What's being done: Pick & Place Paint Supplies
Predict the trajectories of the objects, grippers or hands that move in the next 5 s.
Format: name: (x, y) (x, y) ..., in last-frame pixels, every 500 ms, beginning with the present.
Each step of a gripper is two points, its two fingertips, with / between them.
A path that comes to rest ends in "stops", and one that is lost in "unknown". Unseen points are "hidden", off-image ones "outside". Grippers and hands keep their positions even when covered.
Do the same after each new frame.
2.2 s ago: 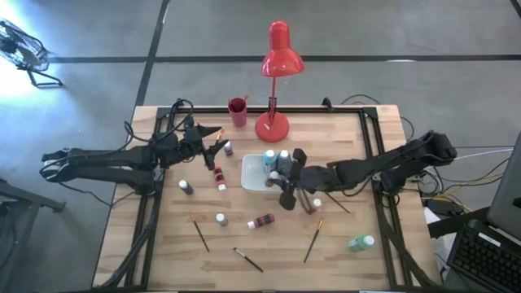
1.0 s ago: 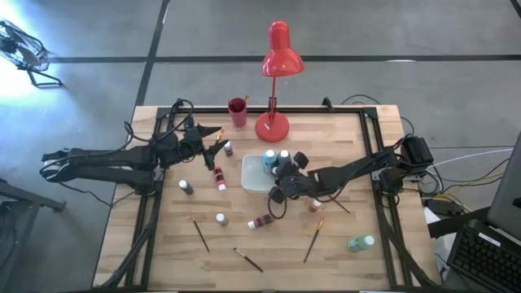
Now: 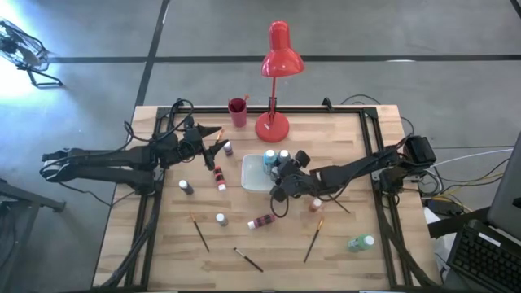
orange-tipped paintbrush: (213, 148) (213, 148) (213, 148) (213, 148) (213, 148) (213, 148) (213, 148) (213, 148) (209, 144) (208, 134) (221, 107)
robot's left gripper: (221, 127)/(228, 140) (221, 128)/(228, 140) (221, 129)/(228, 140) (207, 110)/(216, 118) (209, 111)/(218, 117) (215, 121)/(223, 127) (217, 126)/(225, 132) (220, 129)/(223, 132) (221, 132)/(221, 132) (215, 112)/(215, 112) (220, 76)/(220, 76)
robot's right gripper: (272, 172)/(277, 165) (286, 172)/(288, 167) (320, 155)/(321, 153) (327, 140)/(328, 138) (325, 137)/(328, 133) stops

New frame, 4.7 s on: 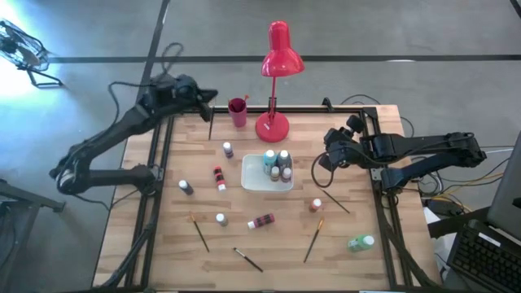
orange-tipped paintbrush: (212, 118) (228, 97) (240, 96) (240, 97) (240, 101) (240, 105) stops
robot's left gripper: (217, 92)/(217, 92) (230, 73)/(230, 73) (242, 73)/(242, 73) (242, 77)/(242, 77) (239, 84)/(239, 84) (242, 89)/(242, 89) (242, 90)/(243, 91) (238, 84)/(240, 87) (228, 98)/(230, 102) (224, 128)/(225, 132) (223, 141)/(225, 144)
robot's right gripper: (326, 137)/(329, 132) (326, 136)/(328, 133) (326, 138)/(329, 133) (326, 139)/(330, 133) (326, 138)/(329, 134) (326, 137)/(328, 134) (326, 138)/(329, 133) (326, 139)/(330, 133) (326, 138)/(329, 133) (324, 154)/(325, 151) (327, 174)/(330, 168)

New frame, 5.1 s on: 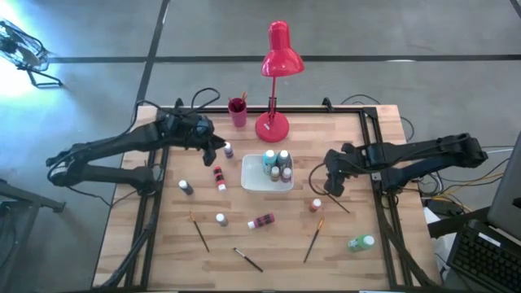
thin black paintbrush: (332, 199) (332, 199) (332, 199) (332, 199) (332, 196) (333, 192) (327, 182) (312, 167) (302, 165) (299, 164) (297, 163)
robot's left gripper: (224, 141)/(225, 144) (232, 131)/(233, 134) (233, 129)/(234, 132) (232, 129)/(234, 132) (232, 129)/(234, 132) (232, 129)/(234, 132) (232, 129)/(234, 132) (238, 134)/(238, 138) (260, 135)/(262, 146) (284, 148)/(282, 160) (295, 149)/(292, 162)
robot's right gripper: (327, 175)/(330, 169) (321, 179)/(325, 171) (318, 185)/(321, 177) (316, 190)/(319, 183) (318, 187)/(318, 185) (318, 185)/(318, 185) (315, 174)/(315, 174) (308, 157)/(308, 157) (299, 158)/(299, 158) (295, 158)/(295, 158) (295, 158)/(295, 158)

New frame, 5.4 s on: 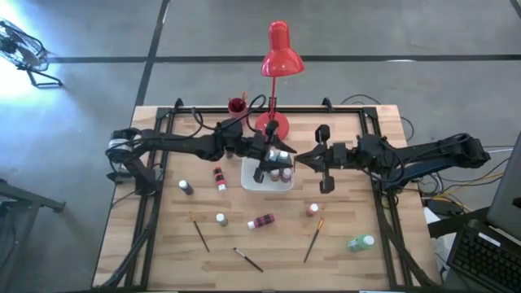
thin black paintbrush: (295, 163) (295, 163) (295, 163) (293, 162) (291, 161) (290, 159) (279, 149) (258, 134) (248, 122) (247, 110) (243, 99)
robot's left gripper: (296, 152)/(293, 166) (297, 154)/(293, 166) (296, 156)/(294, 165) (296, 156)/(294, 165) (295, 161)/(295, 162) (294, 160)/(294, 161) (286, 144)/(286, 145) (258, 123)/(258, 124) (249, 117)/(250, 118) (247, 107)/(247, 107) (240, 85)/(240, 86)
robot's right gripper: (295, 158)/(295, 158) (295, 157)/(295, 157) (295, 157)/(295, 157) (290, 157)/(290, 157) (290, 157)/(290, 157) (293, 154)/(293, 151) (312, 146)/(316, 137) (320, 141)/(327, 133) (320, 137)/(326, 131) stops

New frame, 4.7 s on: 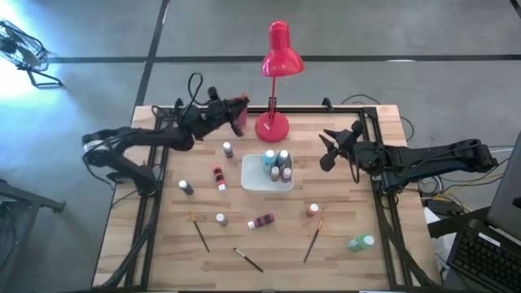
thin black paintbrush: (247, 105) (243, 100) (240, 100) (239, 105) (239, 107) stops
robot's left gripper: (248, 98)/(248, 99) (237, 83)/(238, 84) (240, 91)/(241, 91) (239, 99)/(240, 99) (239, 102)/(239, 103) (239, 104)/(239, 104) (237, 102)/(241, 106) (237, 91)/(241, 95) (224, 122)/(226, 127) (220, 148)/(221, 155) (225, 181)/(224, 188)

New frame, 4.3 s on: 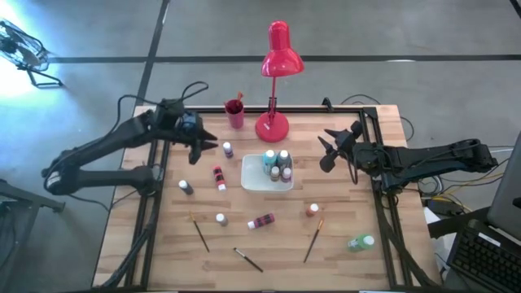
robot's left gripper: (217, 139)/(217, 145) (227, 168)/(227, 176) (213, 190)/(212, 198) (196, 195)/(195, 202) (184, 205)/(182, 212) (191, 205)/(189, 212) (188, 207)/(187, 214) (190, 203)/(190, 209) (184, 214)/(188, 217) (186, 210)/(192, 210) (184, 209)/(194, 209)

